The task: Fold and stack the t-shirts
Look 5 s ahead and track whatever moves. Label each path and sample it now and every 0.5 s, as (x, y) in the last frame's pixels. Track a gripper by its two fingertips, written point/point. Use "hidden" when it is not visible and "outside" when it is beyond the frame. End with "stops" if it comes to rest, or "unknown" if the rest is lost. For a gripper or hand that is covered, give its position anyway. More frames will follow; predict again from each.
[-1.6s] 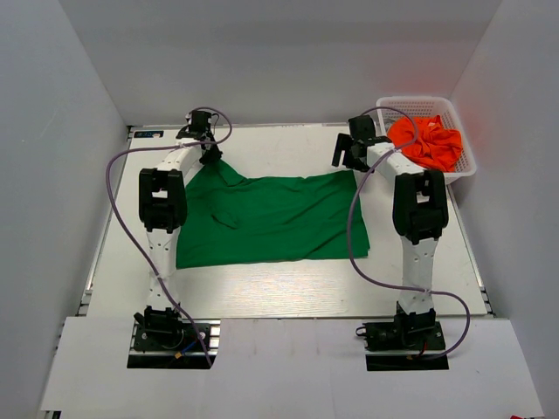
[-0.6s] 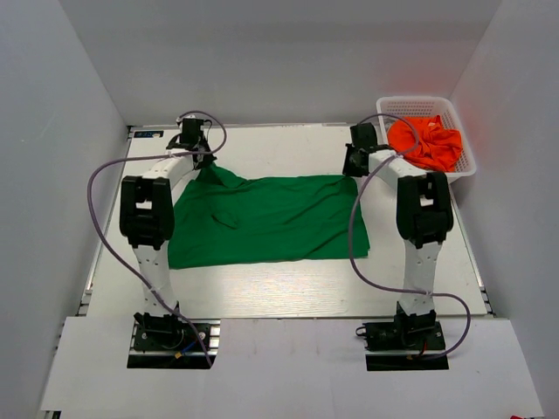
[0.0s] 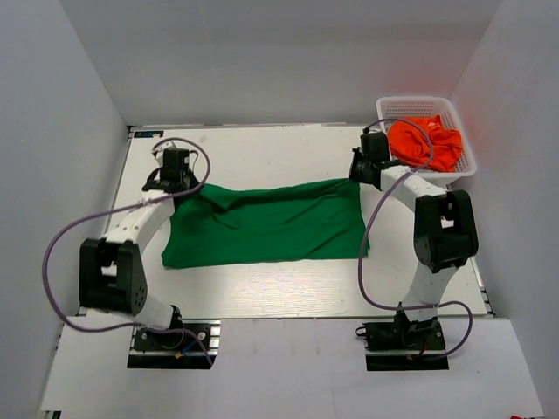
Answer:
green t-shirt: (266, 225) (266, 229) (266, 232) (266, 232) (262, 223) (268, 216) (271, 210) stops
robot's left gripper: (195, 188)/(195, 188) (190, 207)/(190, 207) (178, 262)/(199, 241) (195, 218)/(214, 199) (211, 183)/(230, 169) (270, 142)/(285, 132) (281, 139)/(297, 131) (269, 148)/(291, 145) (239, 279)/(263, 272) (245, 292)/(260, 287) (257, 287)/(257, 287)
robot's right gripper: (353, 175)/(353, 175) (358, 175)/(358, 175) (355, 217)/(373, 222) (338, 199)/(360, 204) (313, 238)/(336, 239) (271, 302)/(283, 283) (266, 299)/(277, 277) (288, 287)/(308, 274) (295, 288)/(316, 280) (295, 288)/(312, 284) (300, 284)/(301, 283)

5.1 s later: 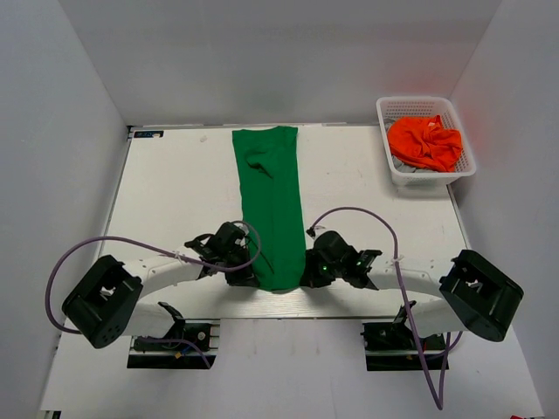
green t-shirt: (271, 209) (269, 194) (267, 182) (267, 177) (266, 176) (266, 176) (267, 176) (267, 176) (272, 198) (278, 222) (278, 226)
robot's left gripper: (257, 284)/(257, 284) (252, 251)/(252, 251) (250, 204)/(250, 204) (245, 188)/(245, 188) (243, 182)/(252, 178) (222, 188)/(246, 177) (227, 226)/(247, 218) (244, 219)/(245, 218) (250, 244)/(250, 244) (254, 251)/(254, 251) (249, 223)/(249, 223)
robot's right gripper: (301, 282)/(301, 282) (295, 252)/(295, 252) (293, 204)/(293, 204) (292, 186)/(292, 186) (287, 179)/(293, 178) (286, 178)/(308, 178) (289, 216)/(305, 218) (293, 219)/(293, 219) (302, 234)/(302, 234) (315, 245)/(315, 245) (312, 225)/(312, 225)

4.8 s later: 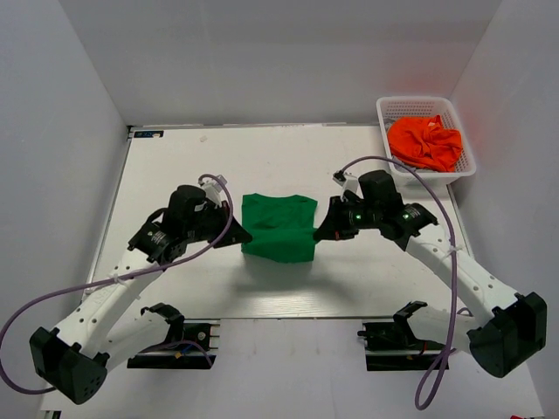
green t-shirt: (279, 228) (278, 225) (277, 221) (278, 219) (279, 218) (278, 218) (276, 217) (269, 215) (266, 215) (266, 215) (251, 204)
robot's left gripper: (251, 237)/(251, 237) (249, 205)/(249, 205) (251, 191)/(251, 191) (234, 183)/(257, 172) (244, 183)/(266, 178) (262, 189)/(263, 188) (259, 185)/(259, 185) (246, 182)/(246, 182) (226, 193)/(246, 186) (218, 207)/(242, 198) (237, 208)/(237, 208)
robot's right gripper: (314, 236)/(314, 236) (312, 215)/(312, 215) (315, 203)/(315, 203) (310, 177)/(328, 182) (310, 191)/(329, 193) (310, 193)/(324, 196) (309, 194)/(309, 194) (301, 186)/(301, 186) (293, 179)/(298, 180) (295, 176)/(313, 177) (303, 187)/(322, 189)

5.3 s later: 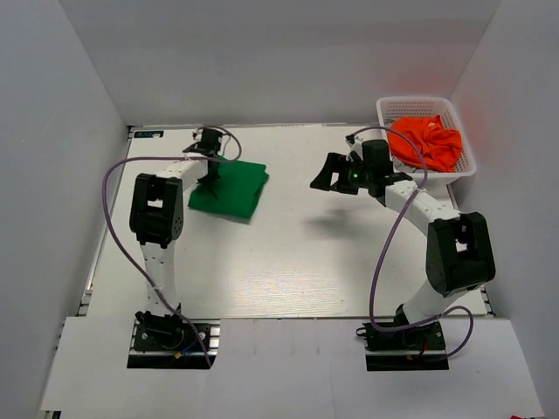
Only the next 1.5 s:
green t-shirt: (229, 189) (178, 157) (171, 153) (167, 153)
robot's left gripper: (203, 181)/(203, 181) (144, 155)/(144, 155) (123, 150)/(143, 148) (146, 135)/(172, 124)
robot's right gripper: (311, 184)/(329, 187) (316, 175)/(333, 179) (316, 173)/(331, 178) (329, 190)/(347, 193)

